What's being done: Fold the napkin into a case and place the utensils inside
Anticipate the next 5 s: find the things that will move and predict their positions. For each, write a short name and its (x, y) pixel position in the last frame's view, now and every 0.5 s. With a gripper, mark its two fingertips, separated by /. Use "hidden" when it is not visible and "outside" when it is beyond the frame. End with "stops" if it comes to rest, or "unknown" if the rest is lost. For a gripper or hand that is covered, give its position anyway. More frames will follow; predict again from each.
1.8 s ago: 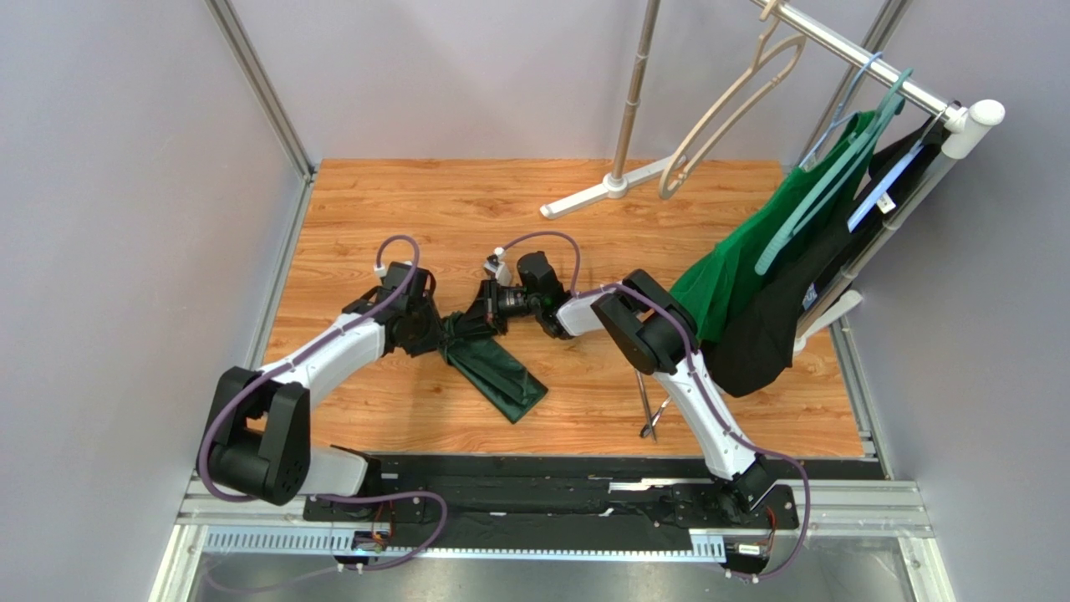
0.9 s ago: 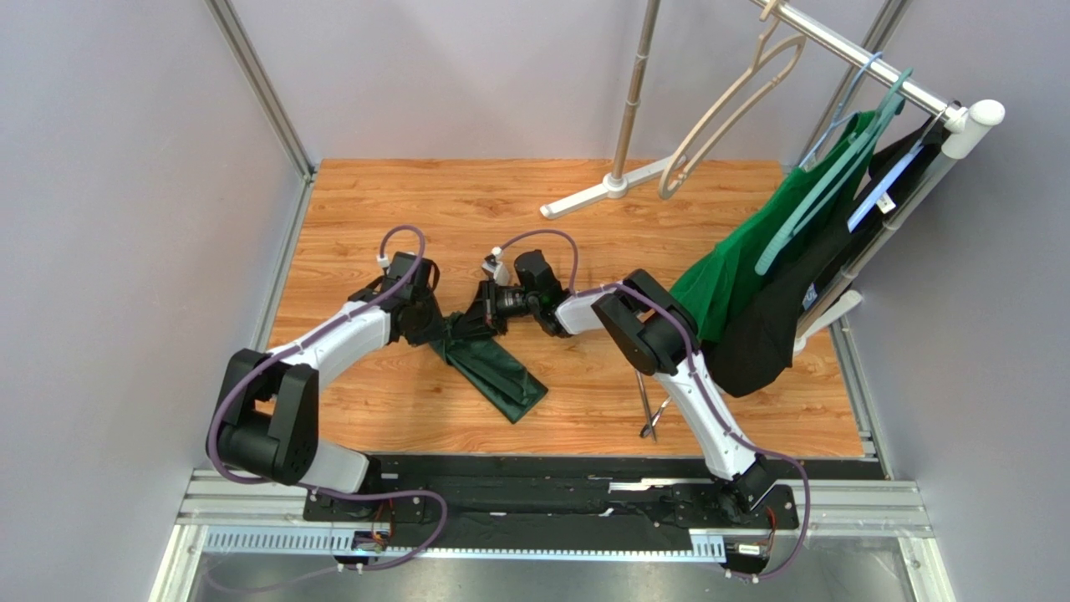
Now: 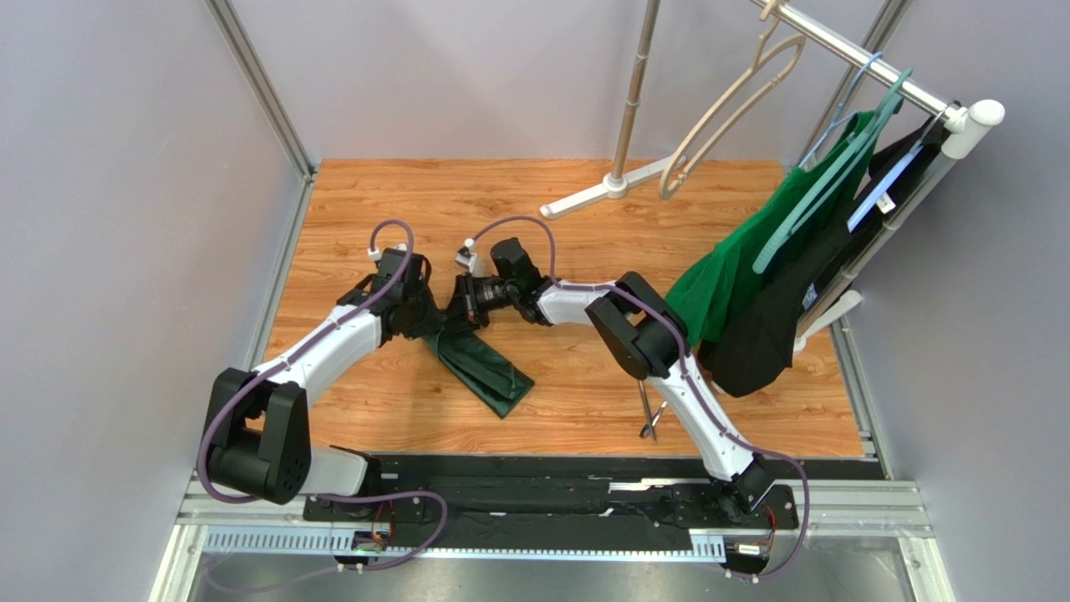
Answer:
dark green napkin: (478, 363) (474, 360) (471, 354) (470, 351) (468, 350) (466, 344) (465, 343) (465, 343) (463, 344) (469, 343) (475, 340)
robot's left gripper: (440, 324)/(440, 324) (439, 324)/(439, 324) (437, 318)/(437, 318) (437, 321)/(437, 321) (437, 315)/(437, 315) (436, 300)/(437, 300) (418, 298)/(445, 283) (433, 373)/(434, 373) (442, 369)/(442, 369) (453, 368)/(453, 368) (463, 364)/(463, 364)
robot's right gripper: (434, 332)/(434, 332) (433, 331)/(433, 331) (431, 322)/(431, 322) (432, 318)/(432, 318) (433, 315)/(433, 315) (444, 321)/(444, 321) (461, 320)/(461, 320) (497, 340)/(497, 340) (498, 345)/(498, 345) (489, 344)/(489, 344) (475, 376)/(475, 376)

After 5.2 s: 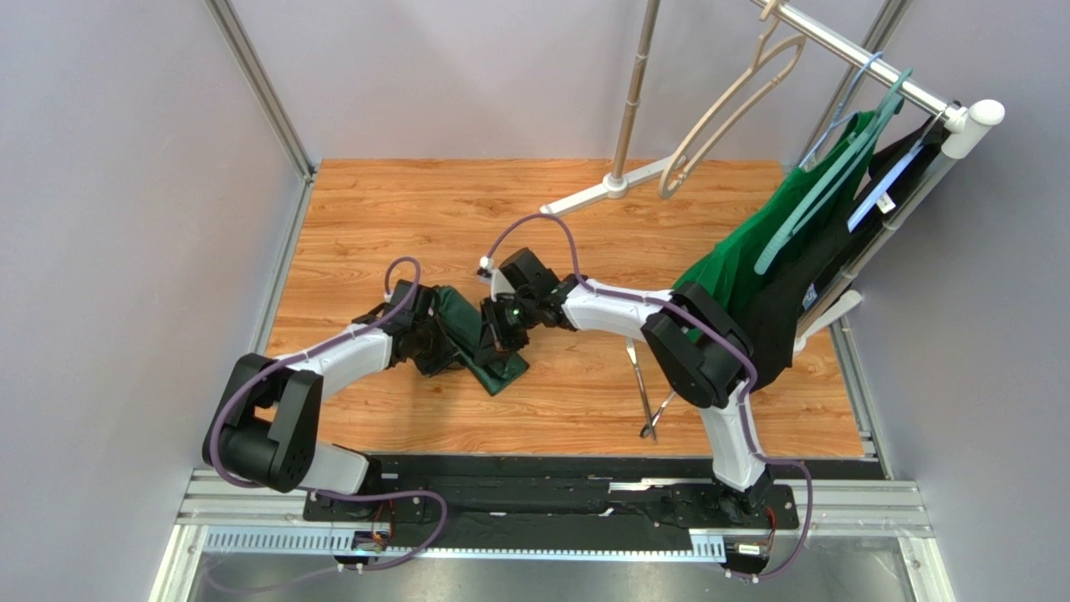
robot's left gripper: (462, 365)/(462, 365) (460, 366)/(460, 366) (469, 364)/(469, 364) (440, 345)/(444, 342) (404, 325)/(409, 322) (418, 323)/(421, 321) (419, 323)/(422, 321) (420, 322)/(422, 321) (418, 322)/(420, 321) (414, 326)/(417, 324) (429, 328)/(432, 326)
robot's right gripper: (477, 360)/(477, 360) (484, 325)/(484, 325) (486, 362)/(486, 362) (490, 360)/(491, 360) (462, 340)/(487, 320) (478, 363)/(502, 338) (475, 362)/(497, 339) (473, 373)/(492, 352) (481, 357)/(482, 357) (463, 361)/(463, 361) (482, 340)/(482, 340)

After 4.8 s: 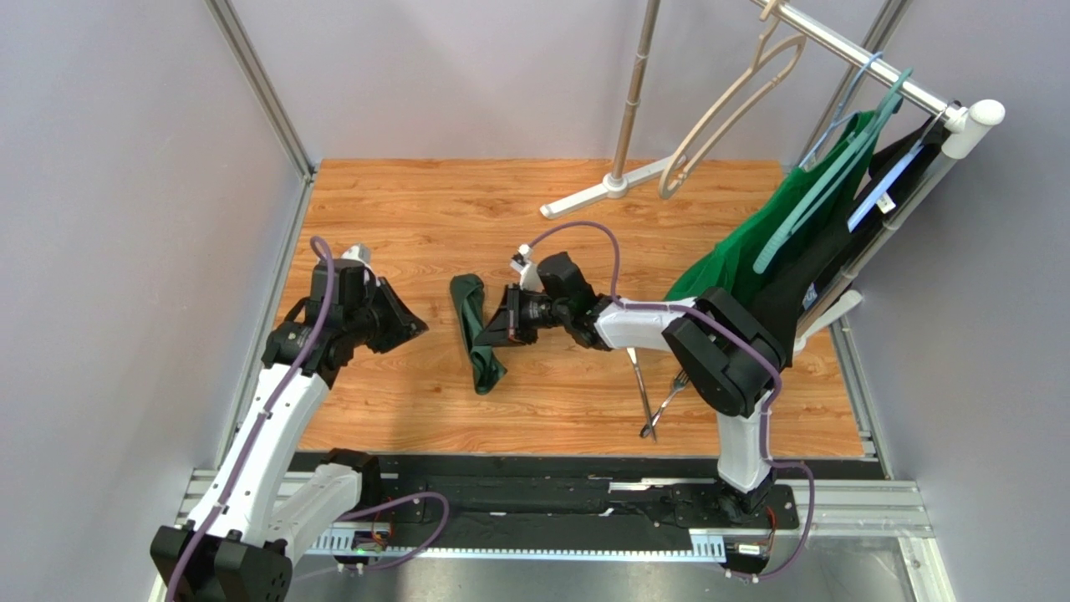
dark green napkin: (478, 333) (498, 336) (521, 353) (523, 353) (522, 350) (523, 350) (524, 348) (529, 325) (530, 283) stops
silver knife: (642, 388) (642, 388) (642, 388) (642, 388) (642, 388) (642, 388) (642, 388) (642, 388) (642, 388) (634, 388) (620, 381)
robot's left gripper: (421, 328)/(424, 326) (456, 331)/(463, 328) (488, 325)/(490, 324) (513, 301)/(514, 301) (517, 303)/(517, 303) (504, 282)/(511, 280) (487, 317)/(493, 315) (481, 325)/(487, 323) (488, 331)/(496, 330) (498, 347)/(505, 346) (506, 346)/(519, 344)
robot's right gripper: (475, 342)/(475, 342) (500, 342)/(500, 342) (536, 365)/(537, 368) (547, 349)/(567, 351) (546, 393)/(567, 383) (553, 385)/(572, 375) (515, 418)/(517, 417) (552, 358)/(555, 357) (585, 356)/(616, 349) (627, 400)/(656, 397) (620, 391)/(620, 391)

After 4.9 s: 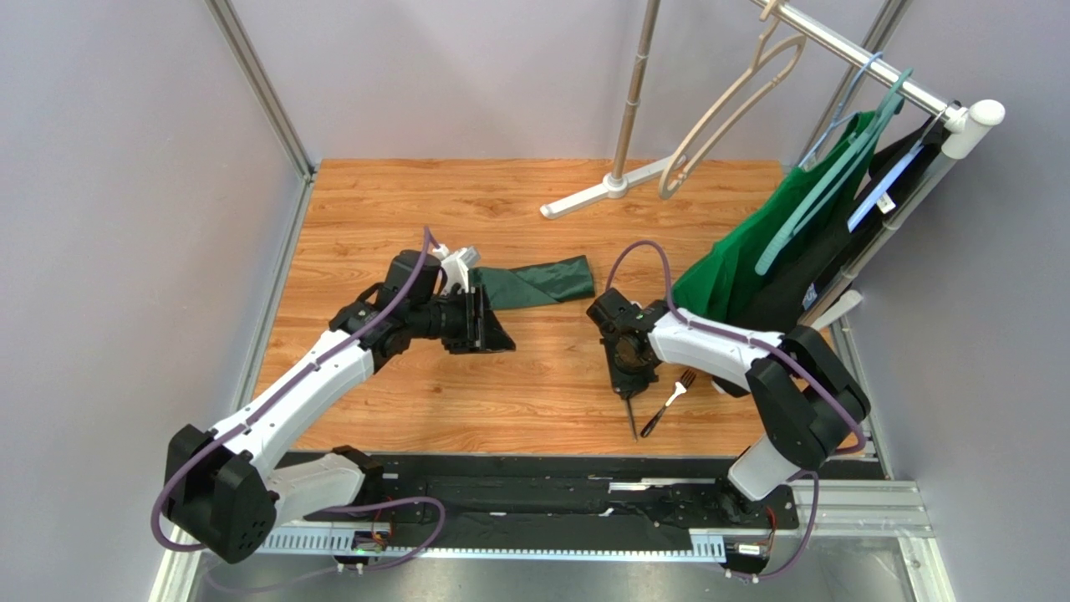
silver knife: (627, 388) (569, 327) (550, 312) (544, 311) (539, 307) (526, 323) (525, 336) (530, 330) (564, 284) (578, 264) (570, 256)
robot's left gripper: (503, 347)/(515, 346) (536, 356)/(547, 358) (542, 352)/(552, 353) (521, 338)/(538, 343) (531, 348)/(531, 348) (518, 375)/(518, 375) (518, 383)/(518, 383) (516, 383)/(516, 383) (476, 299)/(476, 299) (483, 265)/(483, 265) (475, 276)/(475, 276)
robot's right gripper: (624, 395)/(624, 395) (568, 329)/(568, 329) (538, 317)/(538, 317) (541, 320)/(541, 320) (540, 307)/(557, 317) (558, 301)/(573, 298) (559, 278)/(564, 278) (560, 280)/(560, 280) (605, 254)/(605, 254) (628, 237)/(628, 237) (625, 232)/(625, 232)

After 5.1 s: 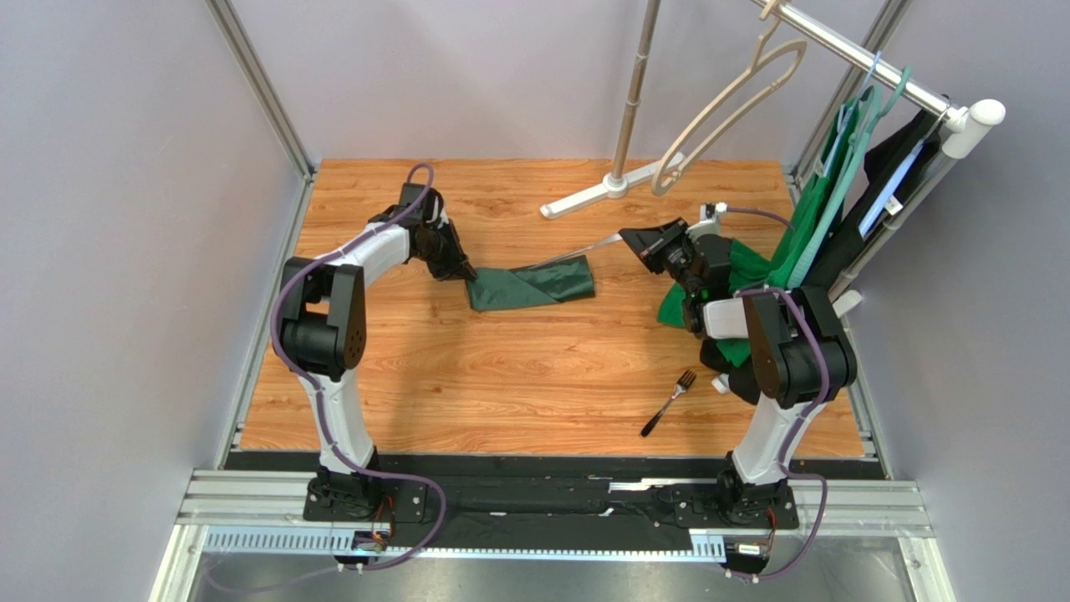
silver knife: (567, 254) (562, 259) (562, 263) (559, 267) (550, 272) (542, 274) (540, 275) (540, 277) (536, 276) (528, 275) (528, 282)
robot's left gripper: (474, 275)/(474, 275) (473, 281)/(473, 281) (473, 281)/(473, 281) (474, 280)/(474, 280) (474, 280)/(474, 280) (474, 281)/(474, 281) (461, 271)/(467, 267) (452, 283)/(459, 279) stops
robot's right gripper: (624, 229)/(624, 229) (615, 234)/(615, 234) (612, 243)/(612, 243) (593, 249)/(593, 249) (583, 258)/(583, 258) (575, 260)/(575, 260) (575, 261)/(575, 264) (574, 266)/(574, 268) (569, 262)/(569, 262) (559, 262)/(559, 262) (558, 272)/(562, 281)

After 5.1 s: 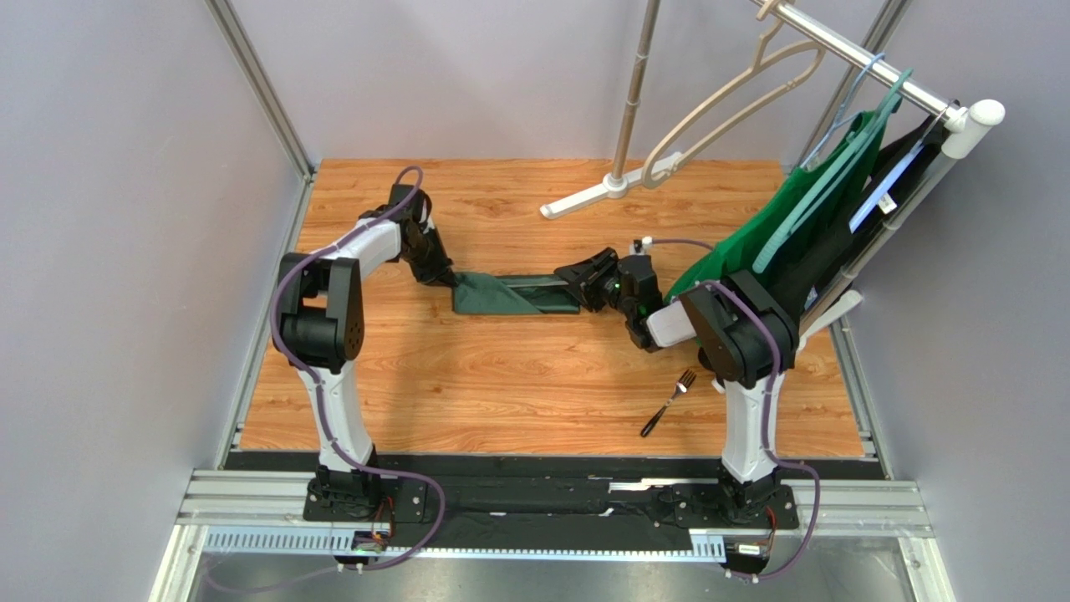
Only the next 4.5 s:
metal fork: (667, 403) (667, 403) (667, 403) (662, 395) (655, 374) (595, 327) (539, 302) (513, 304) (504, 314) (527, 334)
robot's left gripper: (455, 284)/(457, 283) (448, 263)/(455, 260) (532, 315)/(542, 316) (548, 344)/(557, 346) (548, 346)/(556, 348) (523, 351)/(543, 350) (533, 329)/(546, 326) (525, 332)/(525, 332) (513, 344)/(513, 344) (503, 339)/(511, 338)
robot's right gripper: (559, 269)/(566, 281) (580, 292)/(602, 304) (658, 384)/(689, 398) (670, 383)/(695, 397) (656, 373)/(666, 378) (593, 323)/(593, 323) (534, 296)/(534, 296) (520, 279)/(534, 281) (507, 285)/(522, 283) (538, 307)/(538, 307)

